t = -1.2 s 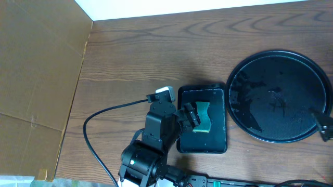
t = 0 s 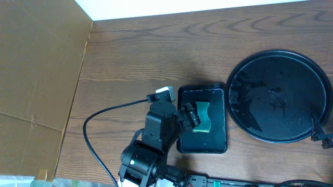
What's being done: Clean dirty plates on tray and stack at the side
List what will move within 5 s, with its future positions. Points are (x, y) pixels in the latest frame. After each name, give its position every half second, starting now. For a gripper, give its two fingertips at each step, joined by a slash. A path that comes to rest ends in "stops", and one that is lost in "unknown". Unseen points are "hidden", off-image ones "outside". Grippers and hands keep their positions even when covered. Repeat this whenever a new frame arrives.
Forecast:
left gripper: (168, 110)/(186, 104) (168, 110)/(186, 104) (168, 110)/(186, 104) (158, 102)/(180, 97) (161, 101)/(182, 100) (166, 103)/(185, 102) stops

